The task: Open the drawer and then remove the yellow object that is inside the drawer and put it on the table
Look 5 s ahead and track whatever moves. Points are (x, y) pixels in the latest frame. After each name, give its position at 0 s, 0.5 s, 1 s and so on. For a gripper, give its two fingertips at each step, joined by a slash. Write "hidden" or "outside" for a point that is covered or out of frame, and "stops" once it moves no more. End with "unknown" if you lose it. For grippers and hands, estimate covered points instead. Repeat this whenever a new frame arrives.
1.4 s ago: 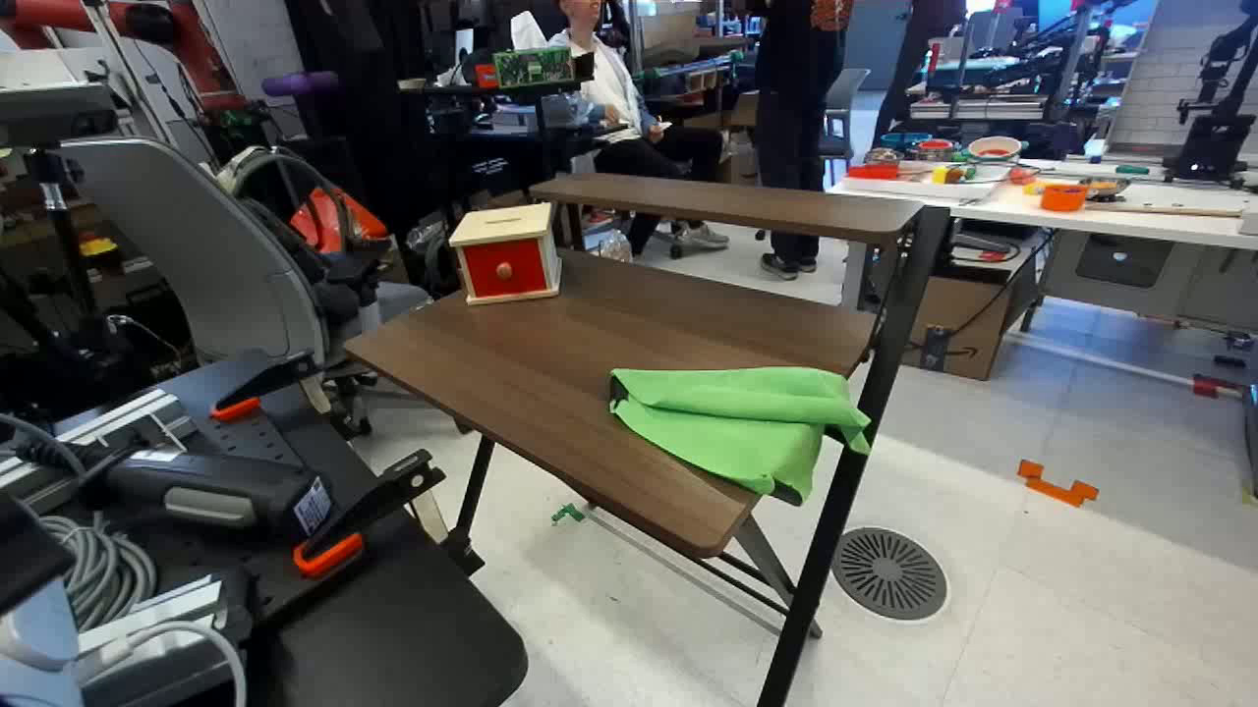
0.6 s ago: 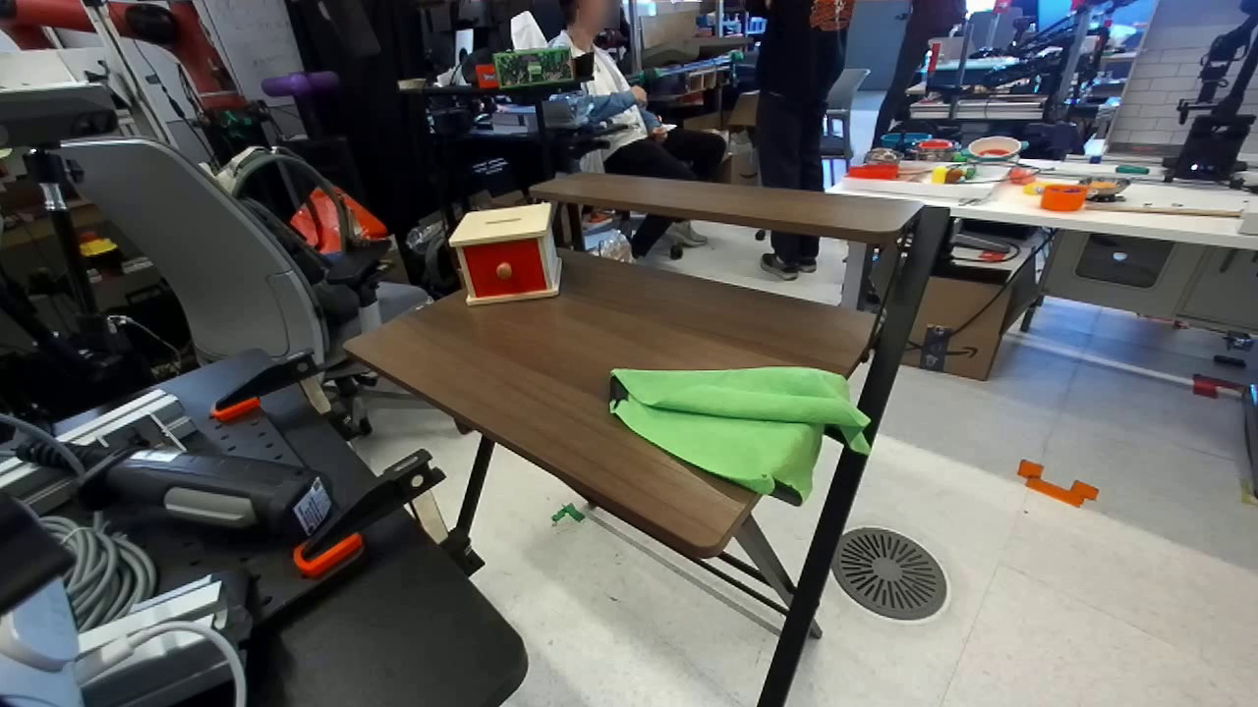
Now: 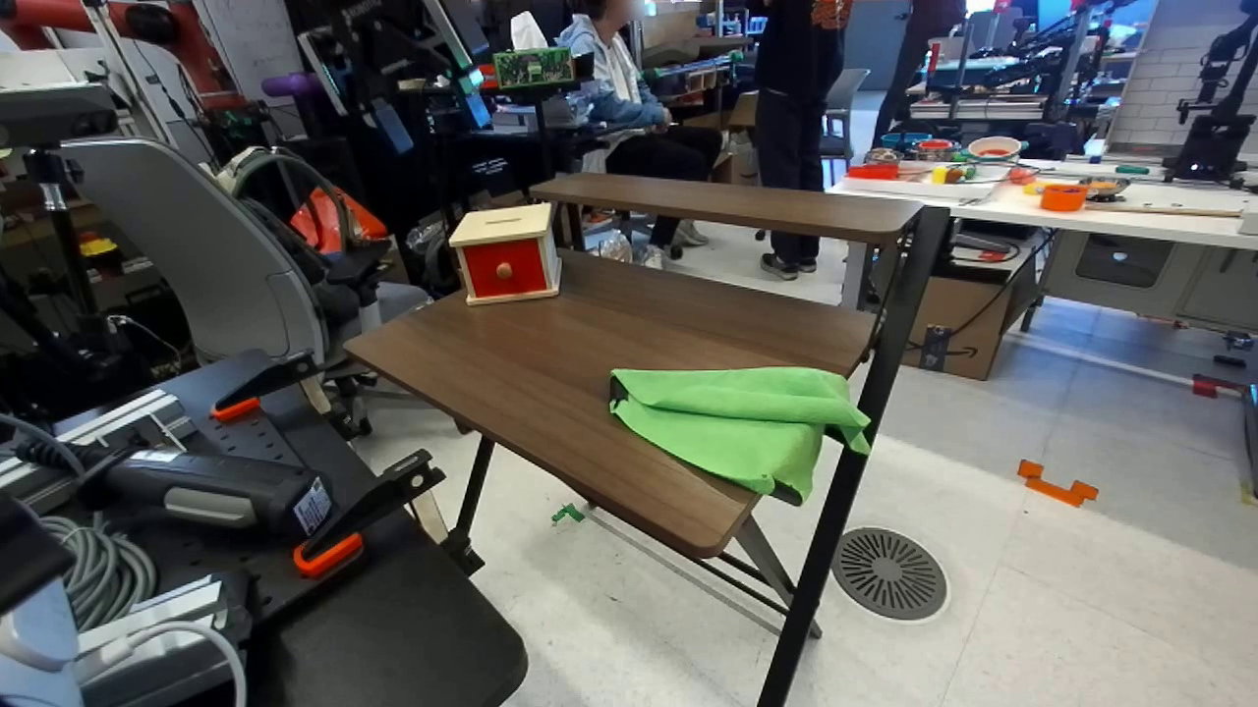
gripper: (481, 121)/(409, 145) (494, 225)/(421, 231) (521, 257)/(454, 262) (526, 268)/(462, 274) (526, 272)/(465, 279) (529, 273)/(472, 279) (530, 276)/(483, 281) (516, 282)/(500, 284) (508, 285)/(506, 285) (531, 280)/(500, 283) (535, 267)/(487, 273)

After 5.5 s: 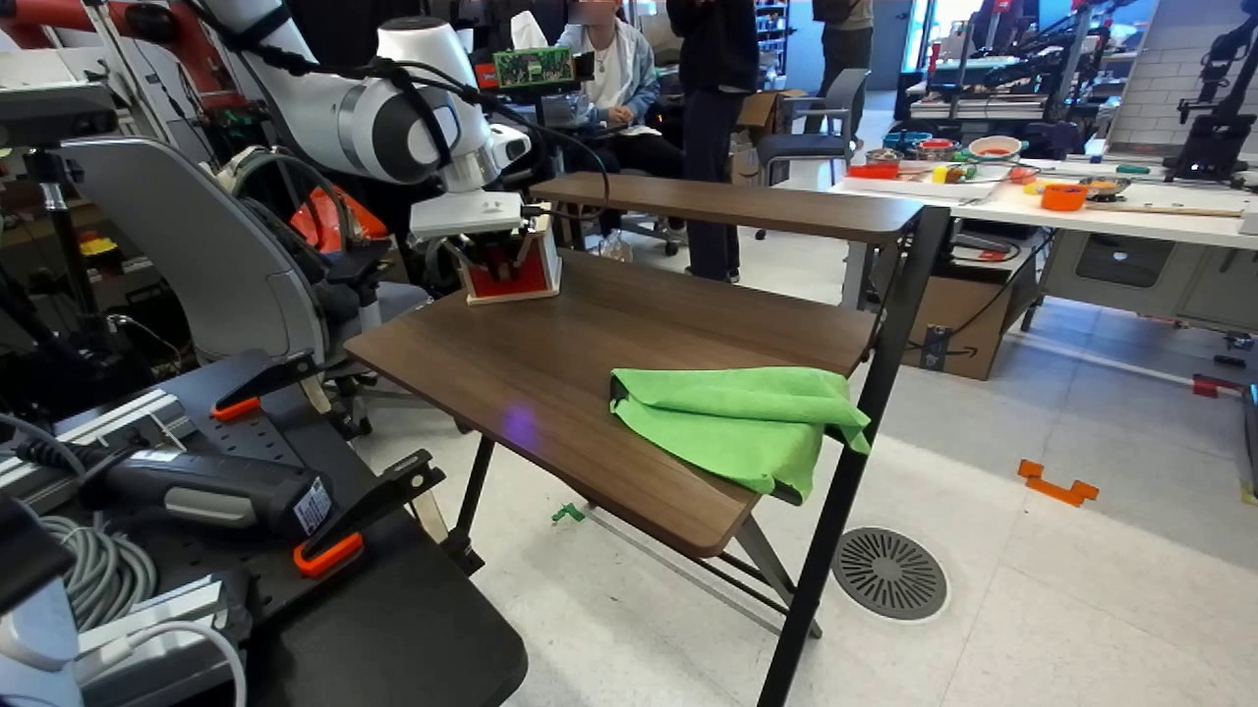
gripper: (516, 277)/(500, 278) (516, 277)/(501, 279) (516, 281)/(500, 282) (514, 288)/(498, 290) (512, 295)/(496, 296) (511, 300)/(495, 302) (510, 305)/(493, 307) (511, 309)/(493, 310) (528, 310)/(489, 312) (523, 298)/(463, 299) (525, 259)/(477, 255)

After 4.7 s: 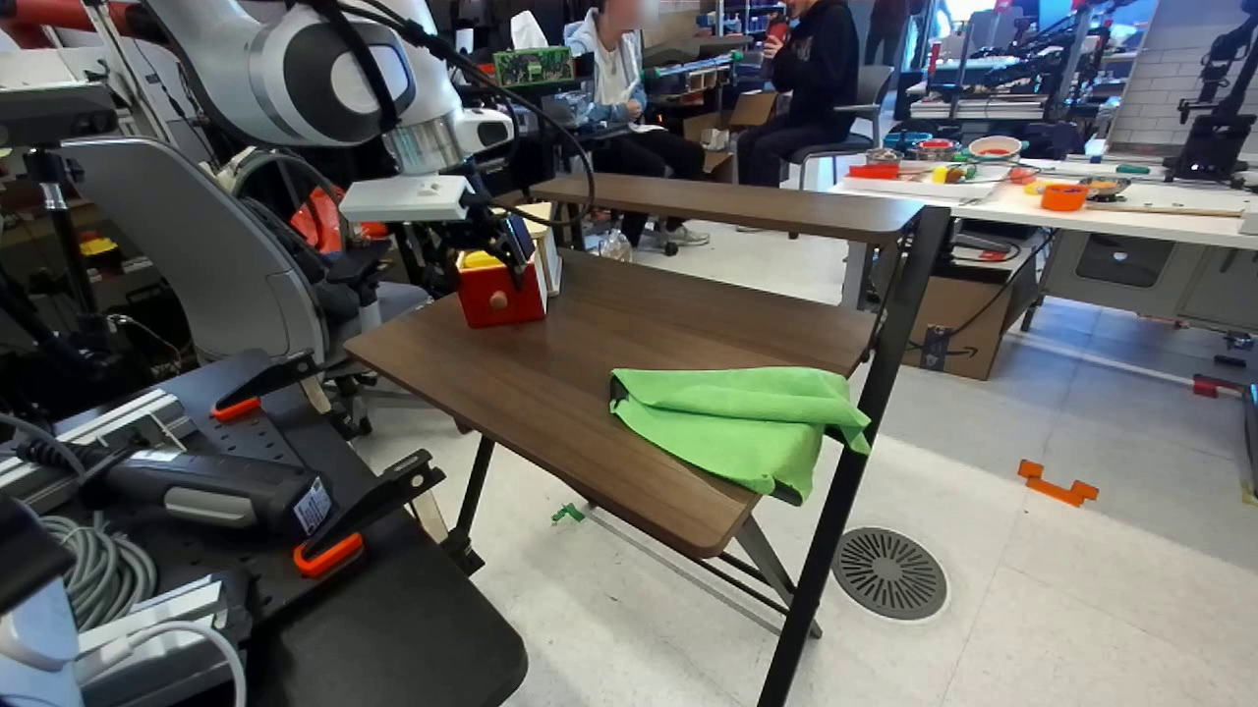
gripper: (519, 287)/(462, 287) (519, 253)/(477, 246) (490, 245)/(457, 228) (490, 250)/(460, 228) (507, 263)/(478, 241) (516, 264)/(495, 248) (516, 260)/(494, 244) (514, 258)/(483, 238) (512, 248)/(478, 231) (514, 242)/(474, 230) (512, 243)/(466, 237)

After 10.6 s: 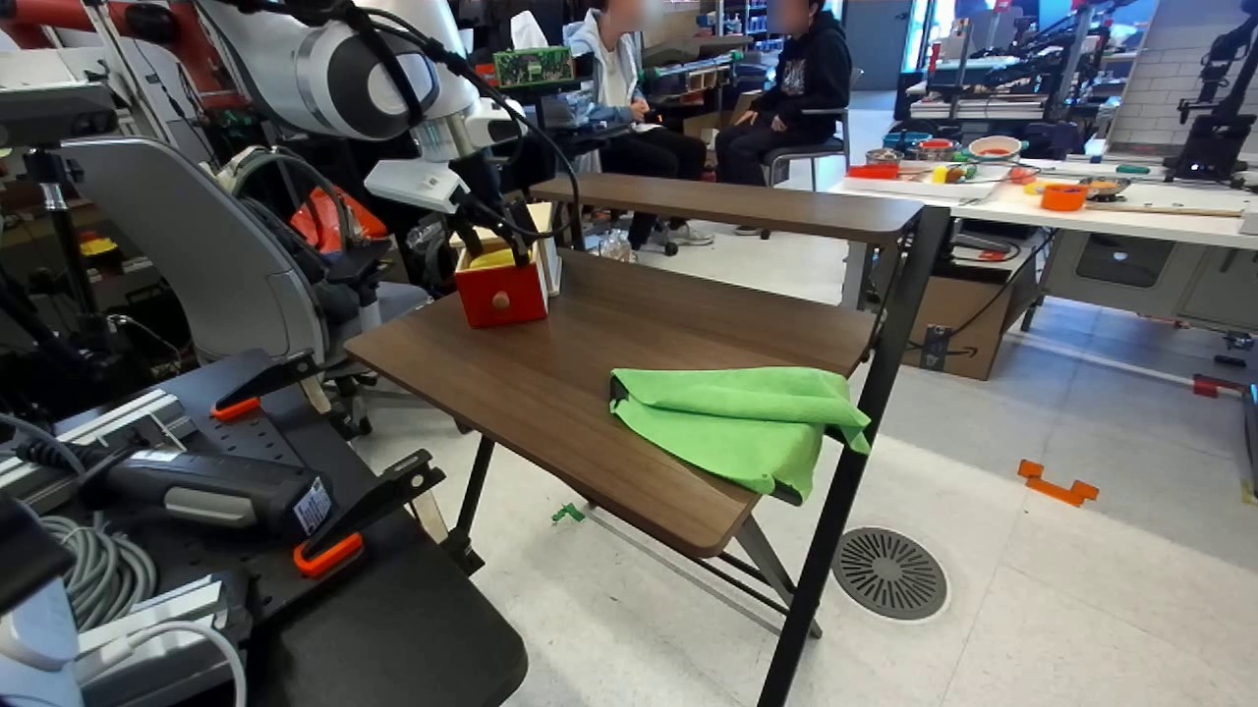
yellow toy corn: (499, 259) (503, 261) (503, 261) (497, 259) (493, 261) (506, 247) (519, 233) (540, 225) (584, 261) (607, 312) (626, 333)
gripper: (524, 266)/(481, 255) (514, 262)/(493, 257) (508, 259)/(502, 257) (520, 263)/(489, 255) (519, 270)/(482, 259) (510, 274)/(495, 269) (518, 261)/(506, 258) (551, 233)/(538, 230) (598, 270)/(586, 266) (616, 342)/(604, 336) (640, 342)/(615, 329)

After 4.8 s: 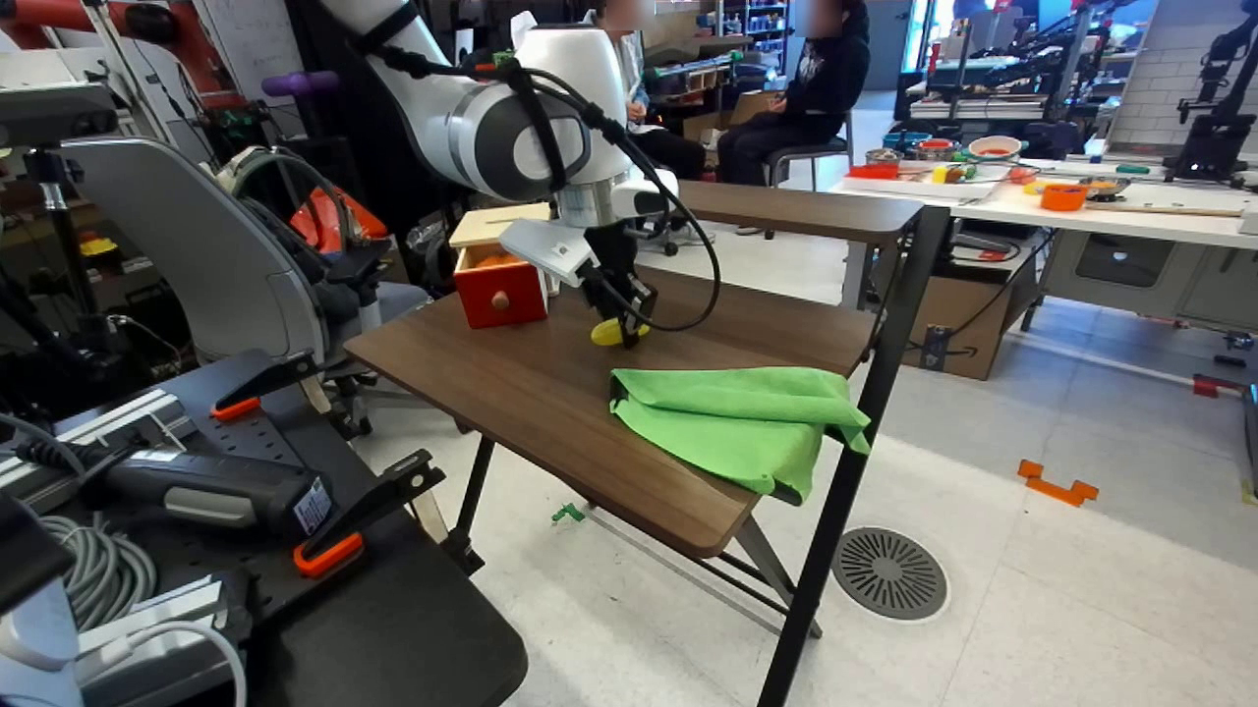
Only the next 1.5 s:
gripper: (630, 345)/(615, 337) (650, 319)/(611, 300) (637, 279)/(591, 262) (636, 281)/(590, 263)

